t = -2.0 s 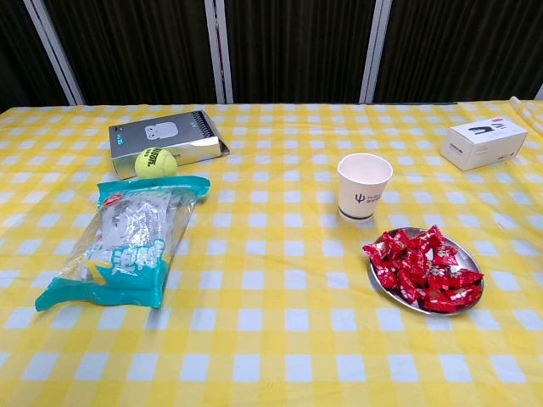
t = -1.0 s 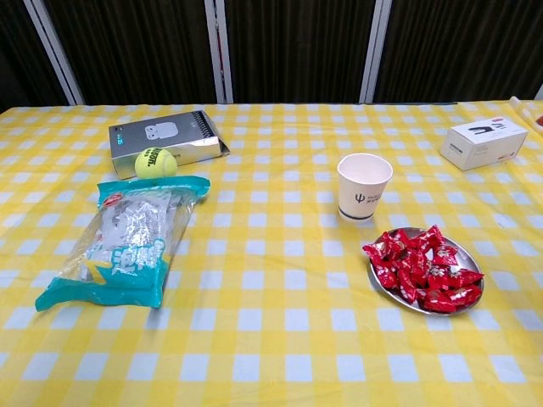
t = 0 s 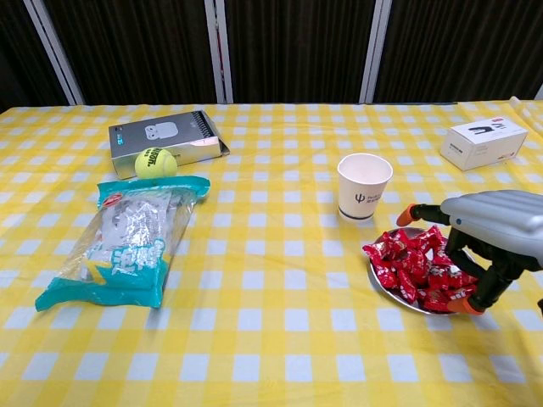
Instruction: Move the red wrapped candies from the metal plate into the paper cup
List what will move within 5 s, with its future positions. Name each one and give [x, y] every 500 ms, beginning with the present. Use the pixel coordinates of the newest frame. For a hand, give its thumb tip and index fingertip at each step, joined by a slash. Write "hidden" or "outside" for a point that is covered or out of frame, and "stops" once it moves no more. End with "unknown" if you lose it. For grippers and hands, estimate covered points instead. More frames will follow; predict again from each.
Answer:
red wrapped candy: [394, 244] [394, 245] [403, 242] [414, 242] [418, 242] [410, 196] [386, 156] [369, 146] [364, 153] hidden hidden
red wrapped candy: [378, 251] [378, 251] [385, 249] [394, 253] [398, 262] stops
red wrapped candy: [417, 265] [418, 265] [421, 266] [427, 269] [432, 271] stops
red wrapped candy: [465, 278] [465, 278] [465, 277] [465, 273] [466, 266] stops
red wrapped candy: [440, 276] [440, 278] [442, 277] [449, 276] [462, 274] stops
right robot hand: [448, 305]/[398, 224] [429, 304]/[394, 237] [416, 299]/[389, 241] [409, 289]/[395, 246] [400, 264]/[404, 251] [387, 213]/[398, 204] [363, 170]/[375, 163] [349, 159]/[359, 152] [345, 165]/[355, 159] [347, 182]/[341, 147] [343, 170]/[336, 131]

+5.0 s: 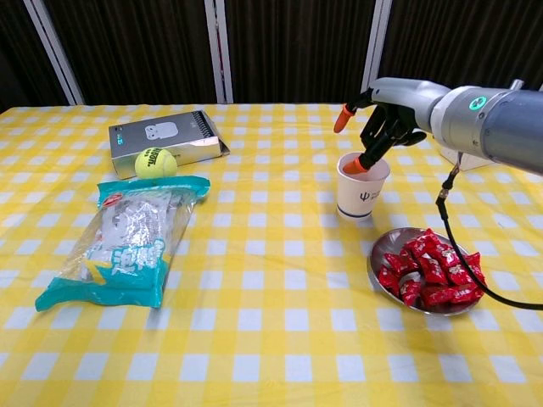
red wrapped candy: [411, 291] [411, 291] [411, 291] [411, 290] [411, 287] [424, 280] [428, 280] [426, 277] [421, 246] [409, 189] [376, 149]
red wrapped candy: [421, 243] [421, 243] [421, 243] [420, 244] [419, 248] [419, 244] [419, 247] [428, 263] [426, 235] [416, 179] [383, 139]
red wrapped candy: [432, 269] [432, 269] [432, 269] [432, 269] [431, 266] [436, 261] [440, 264] [446, 272] [441, 254] [433, 201] [398, 161]
red wrapped candy: [467, 293] [467, 293] [467, 293] [467, 293] [467, 293] [472, 286] [474, 286] [513, 318] [505, 307] stops
red wrapped candy: [437, 295] [437, 295] [437, 295] [437, 295] [438, 295] [441, 297] [448, 299] [456, 298] stops
right robot hand: [343, 170]/[336, 131] [374, 161]/[359, 112] [408, 251]/[387, 191] [406, 298]/[386, 235] [401, 288]/[389, 228] [415, 284]/[407, 226] [428, 289]/[421, 239] [430, 291]/[437, 263] [416, 260]/[425, 239] [404, 204]/[415, 181] [372, 163]/[383, 143]

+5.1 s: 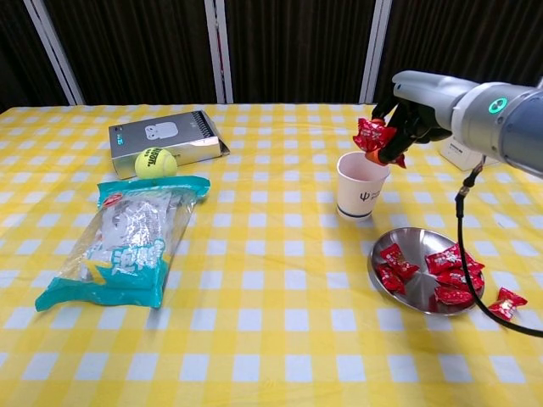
red wrapped candy: [370, 141] [354, 149] [354, 152] [356, 153] [346, 165] [356, 176] stops
red wrapped candy: [376, 131] [359, 140] [358, 143] [361, 145] [321, 160] [249, 198] stops
red wrapped candy: [391, 153] [375, 162] [375, 165] [378, 167] [375, 167] [376, 167] [368, 175] hidden hidden hidden hidden
right robot hand: [366, 155]/[377, 135] [351, 163]/[360, 144] [350, 165]/[360, 147] [353, 166]/[362, 148] [353, 171]/[351, 146] [355, 168]/[351, 135] [353, 164]/[349, 123] [359, 160]/[352, 115] [452, 174]/[432, 96] outside outside

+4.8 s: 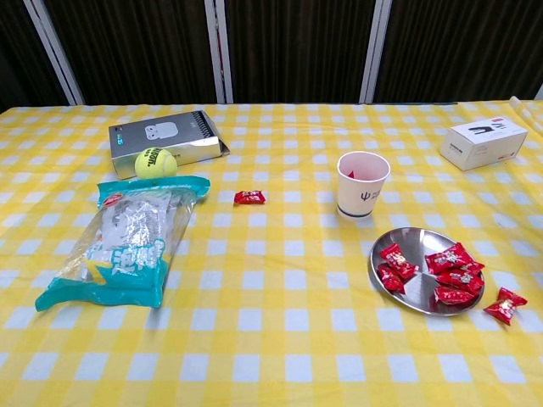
red wrapped candy: [249, 198] [249, 198] [249, 198] [249, 198] [249, 198] [249, 197] [300, 145] [355, 124] [353, 171] stops
left robot hand: outside [112, 92]/[127, 49] [186, 150]/[195, 121] [224, 197]/[231, 172] [245, 207]/[249, 186] [246, 206]/[249, 192] [295, 155]/[297, 141] [349, 133]/[351, 119] [364, 181]/[370, 151] [367, 109]/[373, 67] [131, 65]/[144, 11]

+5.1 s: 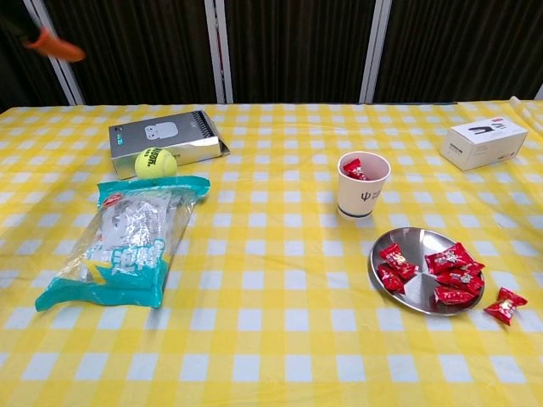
red wrapped candy: [506, 306] [506, 306] [506, 306] [506, 306] [506, 305] [504, 302] [497, 293] [485, 257] [439, 156] [392, 142] [374, 163]
right robot hand: outside outside [499, 288]/[466, 231] [491, 317]/[470, 271] [501, 316]/[487, 276] [507, 320]/[493, 284] [502, 305]/[496, 285] [487, 269]/[484, 250] [439, 168]/[440, 149] [393, 153]/[394, 137] [380, 158]/[376, 144]

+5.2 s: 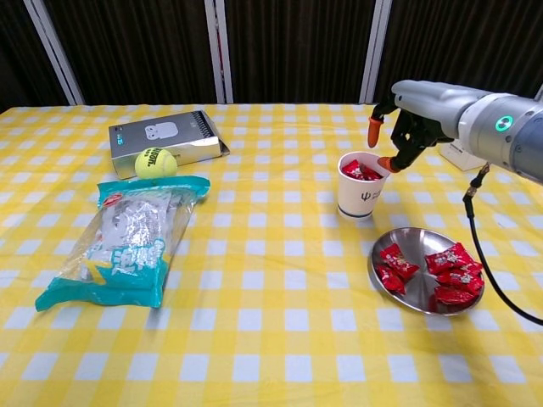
red wrapped candy: [448, 259] [448, 259] [448, 259] [448, 259] [447, 259] [445, 258] [442, 256] [442, 257] [437, 239] [414, 183] [389, 132]
red wrapped candy: [467, 268] [467, 268] [467, 268] [467, 268] [467, 268] [467, 267] [462, 259] [454, 249] [447, 245] stops
red wrapped candy: [460, 280] [460, 280] [460, 280] [460, 280] [459, 279] [459, 277] [460, 272] [463, 267] [461, 263] stops
red wrapped candy: [454, 295] [454, 295] [454, 295] [454, 295] [453, 292] [451, 286] [452, 277] [455, 270] [451, 246] [429, 187] [404, 137]
right robot hand: [378, 160]/[372, 147] [410, 189]/[389, 145] [459, 266]/[429, 210] [458, 297]/[429, 238] [452, 301]/[424, 238] [446, 299]/[422, 240] [447, 291]/[431, 249] [448, 283]/[440, 255] [439, 256]/[436, 239] [414, 198]/[414, 180] [389, 148]/[390, 131]

